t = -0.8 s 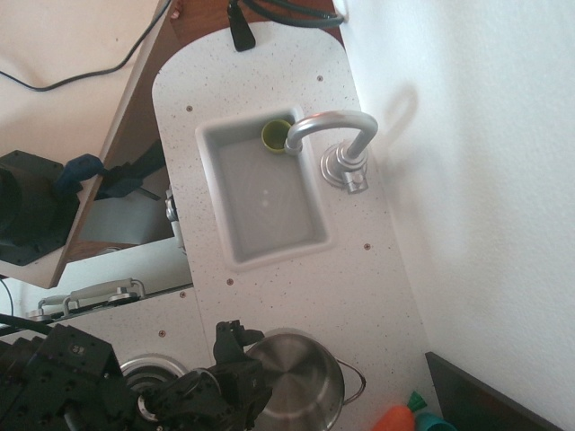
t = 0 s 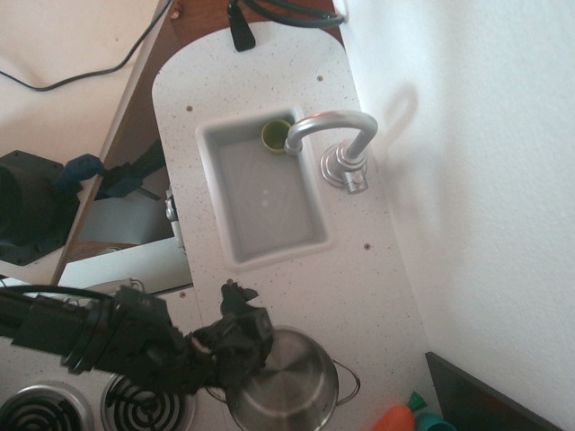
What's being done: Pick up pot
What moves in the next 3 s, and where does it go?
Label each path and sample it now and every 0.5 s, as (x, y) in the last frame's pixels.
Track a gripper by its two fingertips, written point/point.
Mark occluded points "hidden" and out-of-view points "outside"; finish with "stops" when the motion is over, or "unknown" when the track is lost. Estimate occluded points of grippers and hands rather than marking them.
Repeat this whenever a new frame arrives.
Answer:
steel pot: (282, 380) (280, 378) (278, 377) (272, 377) (265, 383) (264, 389) (260, 402)
black robot gripper: (257, 294)/(272, 339) (260, 300)/(272, 335) (264, 307)/(272, 331) (265, 315)/(269, 330) (261, 321)/(264, 338) (263, 330)/(265, 347) (263, 348)/(262, 361)

